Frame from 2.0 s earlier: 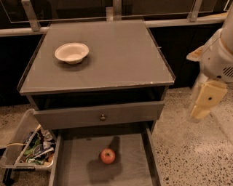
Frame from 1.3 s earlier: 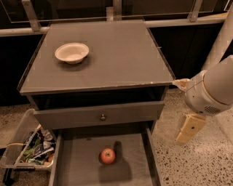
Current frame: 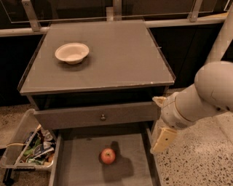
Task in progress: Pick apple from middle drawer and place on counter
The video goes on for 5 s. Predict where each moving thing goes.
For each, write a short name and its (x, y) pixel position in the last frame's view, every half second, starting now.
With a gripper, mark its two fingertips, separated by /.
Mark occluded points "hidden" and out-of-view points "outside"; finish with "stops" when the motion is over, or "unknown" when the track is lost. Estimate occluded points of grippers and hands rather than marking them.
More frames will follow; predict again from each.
robot gripper with yellow fingers: (153, 98)/(153, 153) (149, 107)/(149, 158) (147, 116)/(146, 164) (145, 118)/(143, 165) (138, 121)/(137, 167) (133, 124)/(131, 168) (130, 128)/(126, 170) (127, 132)/(122, 172) (122, 137)/(115, 174) (119, 140)/(112, 175) (116, 140)/(107, 173)

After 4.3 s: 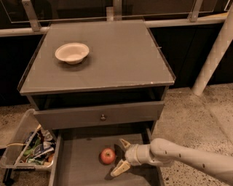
red apple: (108, 156) (108, 156) (108, 156) (108, 155) (108, 155) (108, 155) (108, 154) (111, 152) (115, 149) (118, 142) (122, 132)
robot gripper with yellow fingers: (120, 139)/(112, 175) (117, 140)/(109, 174) (115, 142)/(107, 171) (112, 145)/(106, 167) (111, 147)/(106, 164) (111, 146)/(106, 163) (112, 146)/(107, 163) (114, 143)/(109, 162) (118, 139)/(113, 159) (121, 132)/(116, 153) (124, 121)/(119, 144)

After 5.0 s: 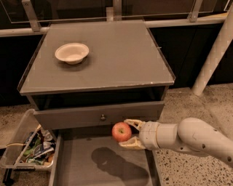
red apple: (122, 132) (122, 129) (123, 116) (125, 100) (125, 80) (120, 68) (116, 51) (116, 47) (119, 49) (121, 53) (121, 56)
robot gripper with yellow fingers: (124, 121)/(119, 144) (124, 117)/(120, 141) (126, 103)/(121, 129) (127, 87)/(123, 113) (127, 67)/(123, 94) (123, 55)/(118, 81) (120, 40)/(114, 62) (120, 37)/(112, 57) (123, 40)/(114, 58) (126, 44)/(117, 62) (126, 47)/(118, 64)

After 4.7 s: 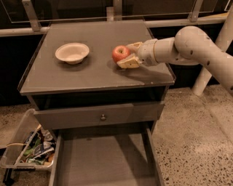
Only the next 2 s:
red apple: (121, 55) (122, 56) (122, 57) (121, 58) (119, 60)
robot gripper with yellow fingers: (126, 46)/(117, 63) (126, 48)/(118, 65) (126, 48)/(118, 65) (128, 47)/(118, 68) (134, 42)/(119, 77)

